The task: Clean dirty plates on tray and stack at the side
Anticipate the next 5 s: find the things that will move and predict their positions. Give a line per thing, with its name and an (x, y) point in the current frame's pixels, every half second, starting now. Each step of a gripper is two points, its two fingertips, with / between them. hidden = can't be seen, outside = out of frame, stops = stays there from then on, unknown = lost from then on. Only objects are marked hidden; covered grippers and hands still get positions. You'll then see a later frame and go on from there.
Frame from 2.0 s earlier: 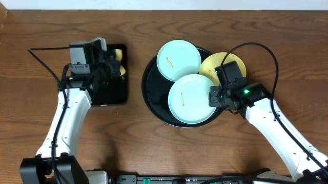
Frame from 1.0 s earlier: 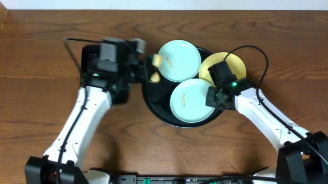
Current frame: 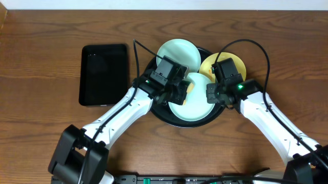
mint green plate: (193, 97) (196, 94) (197, 97) (197, 99) (198, 100) (198, 101) (198, 101) (197, 101) (197, 98) (197, 91) (196, 84)
yellow and green sponge: (186, 93) (184, 101) (189, 101) (194, 102) (196, 100) (196, 97) (194, 93) (194, 91) (185, 85) (166, 74) (146, 64)
robot's left gripper: (184, 94)/(185, 95) (184, 104)/(185, 104) (188, 100)/(189, 100) (193, 103)/(194, 104) (194, 103)/(195, 104) (192, 99)/(193, 99) (191, 95)/(192, 96) (191, 92)/(192, 93) (194, 87)/(195, 88) (197, 70)/(198, 70) (157, 60)/(158, 60)
robot's right gripper: (215, 92)/(215, 92) (218, 91)/(218, 91) (220, 98)/(220, 98) (219, 99)/(219, 99) (220, 101)/(220, 101) (220, 104)/(220, 104) (220, 104)/(220, 104) (219, 105)/(219, 105) (219, 105)/(219, 105) (217, 106)/(217, 106) (218, 87)/(218, 87)

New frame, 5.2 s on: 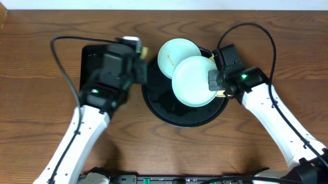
mint green plate: (196, 81) (198, 78) (191, 78) (192, 76) (257, 52) (267, 63) (267, 66) stops
yellow and green sponge: (140, 60) (122, 65) (125, 68) (126, 70) (126, 71) (126, 71) (126, 71) (123, 73) (122, 75) (120, 77) (119, 77)
robot's left gripper: (137, 61)/(139, 61) (123, 67)/(124, 66) (127, 69)/(128, 69) (128, 71)/(129, 71) (128, 72)/(129, 72) (128, 72)/(129, 72) (127, 72)/(128, 72) (124, 74)/(125, 73) (123, 76)/(124, 76) (120, 78)/(121, 78) (120, 78)/(121, 78)
robot's right gripper: (219, 77)/(219, 77) (218, 70)/(218, 70) (210, 67)/(210, 67) (211, 66)/(211, 66) (285, 59)/(285, 59) (293, 72)/(293, 72) (281, 71)/(294, 78) (260, 61)/(270, 64) (238, 67)/(250, 64) (240, 73)/(248, 71) (240, 76)/(244, 76)

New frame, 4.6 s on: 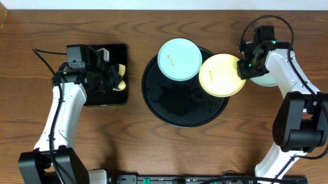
yellow plate: (222, 75) (220, 77) (212, 78) (204, 79) (200, 83) (199, 90) (198, 97) (197, 100) stops
yellow and green sponge: (119, 77) (119, 77) (114, 75) (109, 73) (121, 76) (143, 81) (165, 86) (179, 94) (187, 98) (189, 97) (191, 96)
robot's left gripper: (120, 78)/(121, 78) (120, 78)/(121, 78) (120, 78)/(121, 78) (107, 73)/(108, 73) (108, 68)/(109, 68) (141, 74)/(143, 74) (166, 86)/(168, 86) (184, 96)/(185, 97) (189, 100)/(190, 101) (189, 102)/(190, 102) (192, 99)/(193, 99)
robot's right gripper: (239, 75)/(247, 74) (241, 79)/(243, 78) (244, 74)/(244, 74) (230, 65)/(230, 65) (225, 75)/(225, 75) (219, 91)/(219, 91) (220, 98)/(220, 98) (220, 103)/(220, 103) (219, 105)/(219, 105) stops

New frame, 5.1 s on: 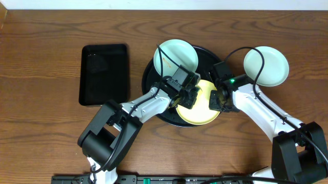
yellow and green sponge: (191, 96) (192, 94) (193, 92) (197, 83) (188, 89) (184, 105) (182, 110) (183, 110) (183, 106) (185, 100) (185, 107)
robot's left gripper: (192, 99)/(193, 99) (193, 96)/(194, 97) (195, 93)/(196, 93) (206, 74)/(207, 75) (188, 90)/(189, 90) (186, 109)/(187, 110) (184, 116)/(185, 117) (185, 116)/(186, 116) (184, 111)/(186, 111) (186, 102)/(187, 102) (187, 112)/(188, 112)

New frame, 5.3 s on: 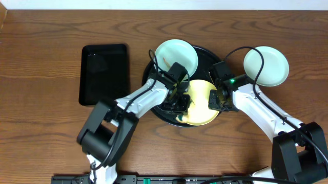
yellow plate: (197, 102) (197, 102) (197, 102) (197, 102) (196, 102) (202, 84) (203, 72) (209, 64) (221, 49) (221, 39) (213, 42)
yellow and green sponge: (184, 109) (187, 105) (185, 101) (189, 95) (191, 77) (167, 71) (155, 72) (152, 73) (161, 76) (176, 83) (182, 84)
robot's left gripper: (186, 114)/(187, 114) (188, 110)/(189, 110) (186, 104)/(187, 104) (191, 98)/(192, 99) (199, 80)/(200, 81) (165, 72)/(166, 72) (151, 72)/(152, 72) (150, 74)/(152, 74) (161, 77)/(162, 78) (180, 87)/(181, 87) (184, 85)/(184, 86)
robot's right gripper: (220, 105)/(220, 105) (220, 106)/(220, 106) (220, 106)/(220, 106) (220, 106)/(220, 106) (220, 105)/(220, 105) (224, 82)/(224, 82) (230, 65)/(230, 65) (233, 63)/(233, 63) (251, 55)/(251, 55) (241, 52)/(241, 52) (230, 56)/(230, 56)

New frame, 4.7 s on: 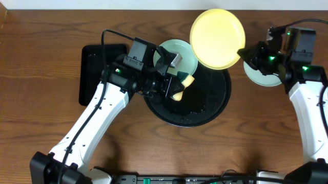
yellow plate: (217, 39) (211, 44) (207, 46) (207, 44) (207, 44) (218, 41) (242, 46) (264, 54) (271, 63) (267, 66) (267, 66)
yellow and green sponge: (182, 86) (181, 83) (180, 78) (176, 73) (169, 67) (167, 70) (167, 72) (167, 73) (165, 73) (162, 74) (160, 75)
robot's left gripper: (182, 88)/(183, 88) (184, 84)/(185, 84) (180, 79)/(181, 79) (176, 73)/(177, 74) (168, 67)/(169, 67) (168, 71)/(169, 71) (168, 73)/(169, 73) (166, 74)/(167, 75) (164, 74)/(166, 75) (161, 75)/(162, 75) (155, 76)/(157, 76)
robot's right gripper: (238, 52)/(238, 52) (230, 58)/(230, 58) (228, 59)/(228, 59) (227, 59)/(227, 59) (225, 58)/(225, 58) (231, 56)/(231, 56) (246, 63)/(246, 63) (288, 66)/(288, 66) (282, 72)/(293, 80) (258, 51)/(271, 54) (194, 39)/(206, 33)

